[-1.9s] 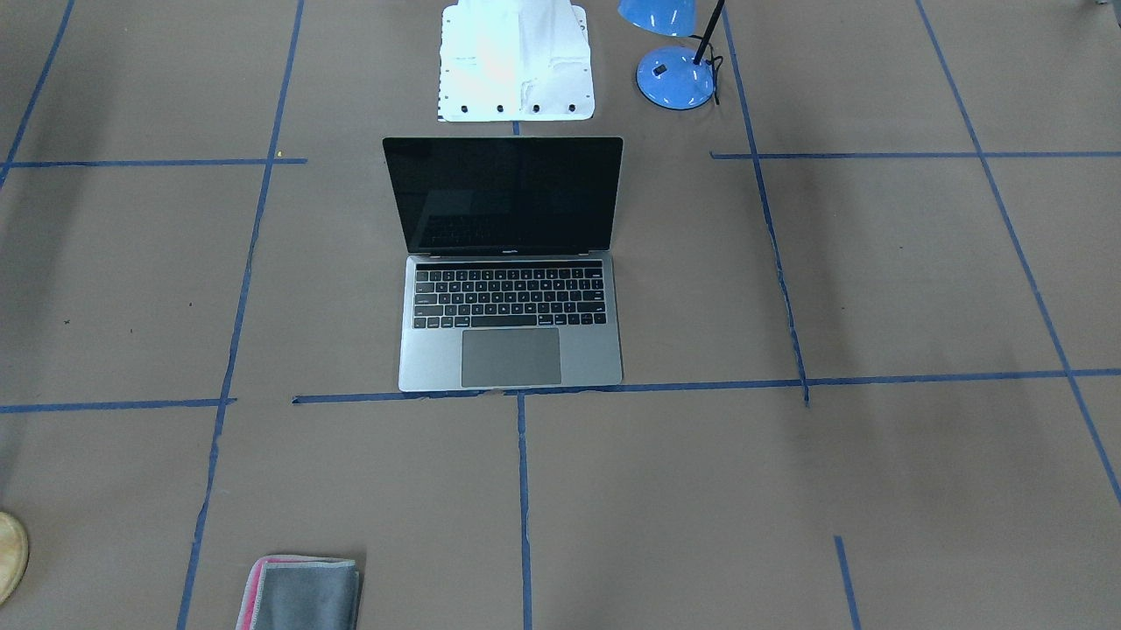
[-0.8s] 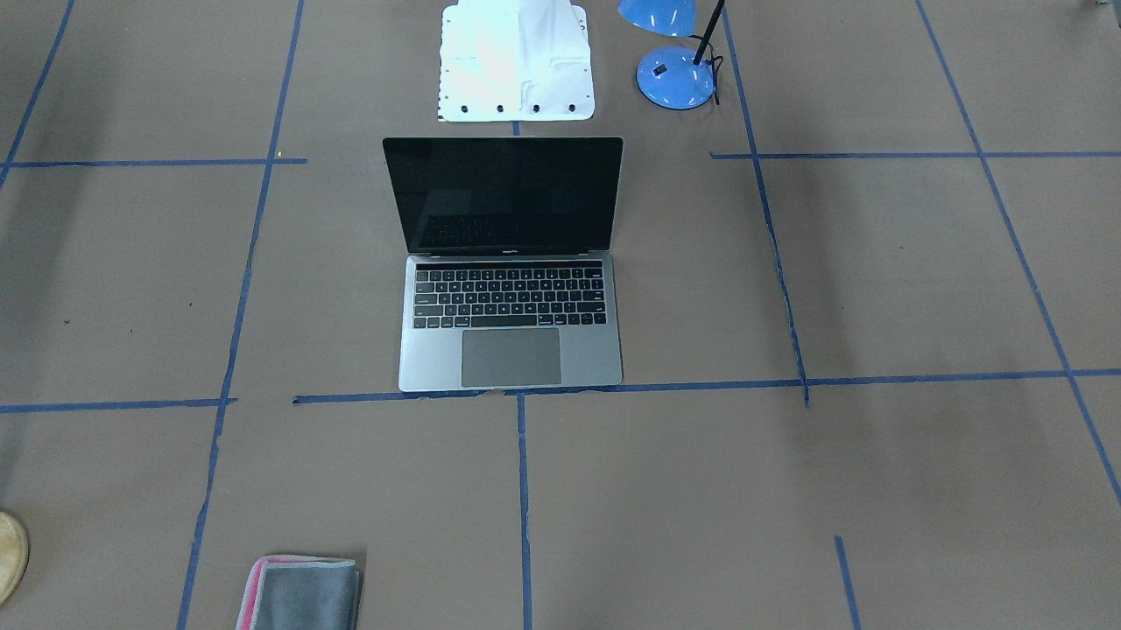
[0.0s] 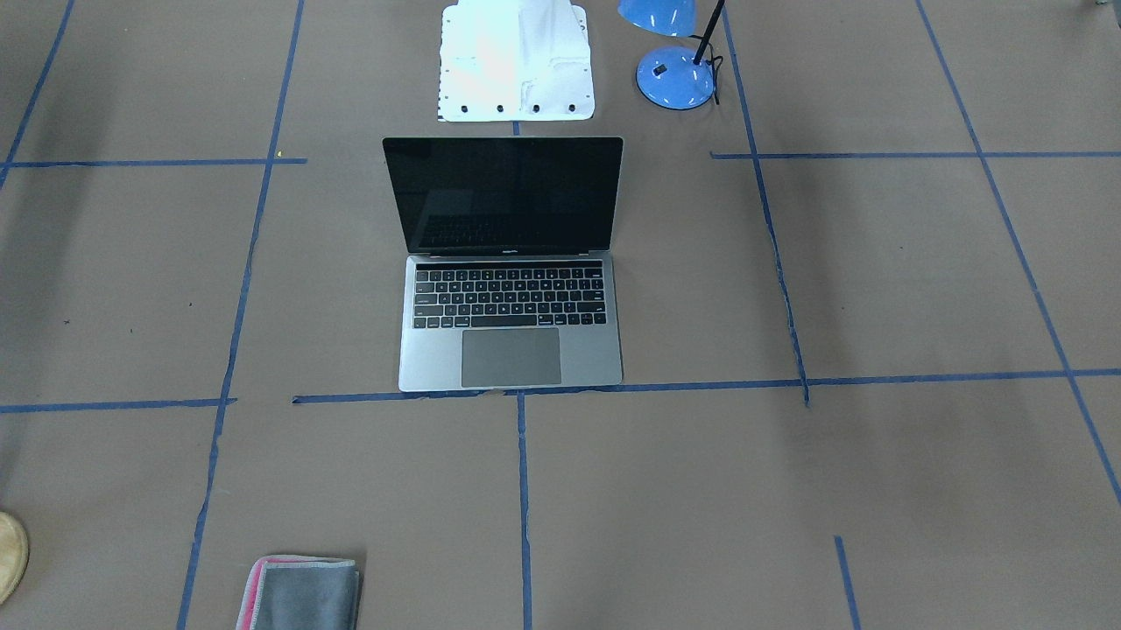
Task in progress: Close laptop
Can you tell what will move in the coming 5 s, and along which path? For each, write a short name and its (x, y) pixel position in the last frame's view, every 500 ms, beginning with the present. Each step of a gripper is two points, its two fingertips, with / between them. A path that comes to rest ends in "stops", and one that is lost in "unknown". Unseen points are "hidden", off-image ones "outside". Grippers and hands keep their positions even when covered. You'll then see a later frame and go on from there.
robot's left gripper: outside outside outside/(1093, 158) (966, 137)/(951, 135) (782, 79)/(781, 79) (668, 45)/(667, 45) (606, 36)/(605, 36) (574, 64)/(573, 64) (557, 96)/(557, 96) (549, 123)/(549, 123) (561, 146)/(560, 146)
robot's right gripper: outside outside outside outside (66, 166)/(59, 168) (269, 106)/(269, 106) (370, 80)/(370, 80) (420, 95)/(420, 95) (434, 112)/(434, 112) (445, 136)/(445, 136) (438, 182)/(438, 182)

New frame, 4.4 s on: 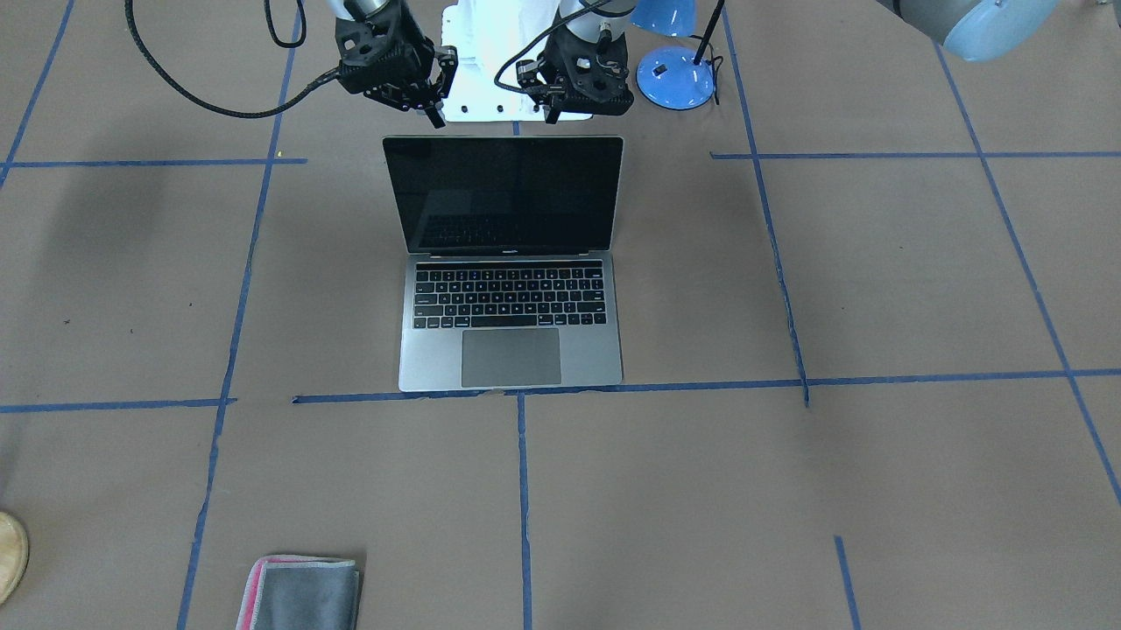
silver laptop: (506, 263) (507, 277) (508, 291) (508, 304) (510, 318) stops
robot's left gripper: (549, 120)/(549, 120) (559, 143)/(558, 143) (568, 178)/(567, 178) (570, 233)/(569, 233) (565, 262)/(564, 262) (564, 310)/(564, 310) (573, 341)/(573, 341) (579, 347)/(578, 347) (589, 347)/(572, 349) (665, 336)/(607, 348) (818, 304)/(754, 310)
robot's right gripper: (444, 130)/(444, 130) (440, 178)/(440, 178) (431, 210)/(431, 210) (435, 240)/(435, 240) (456, 309)/(456, 309) (453, 324)/(453, 324) (441, 332)/(441, 332) (438, 331)/(438, 331) (435, 322)/(419, 324) (341, 277)/(280, 284) (177, 239)/(97, 250)

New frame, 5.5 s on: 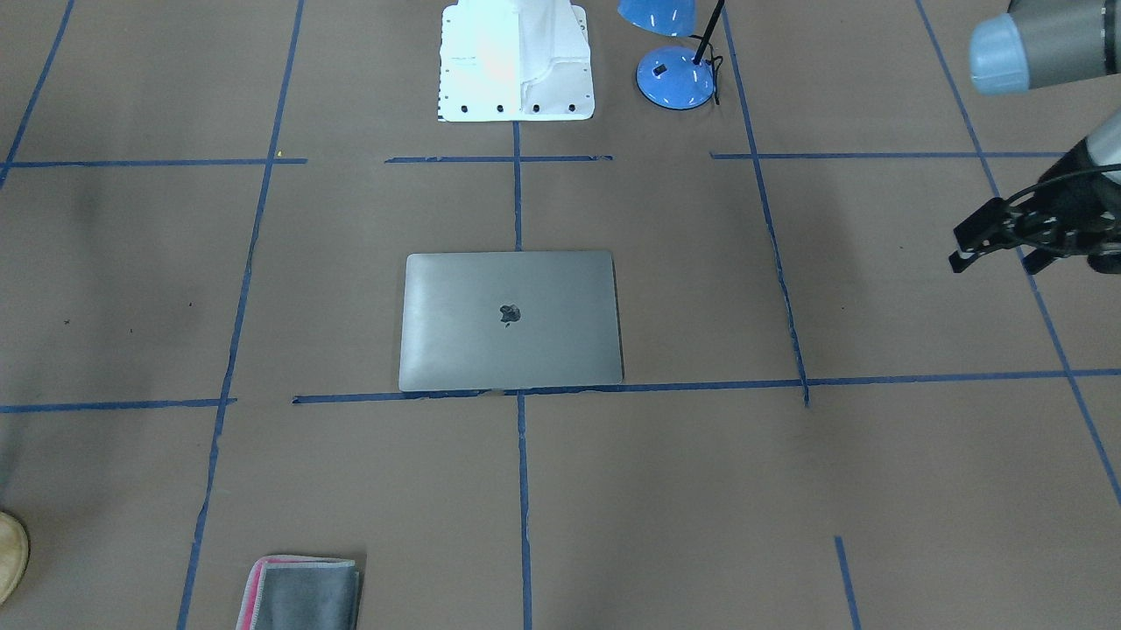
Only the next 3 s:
robot's left gripper: (1020, 269)/(951, 267) outside/(1097, 217) outside stops

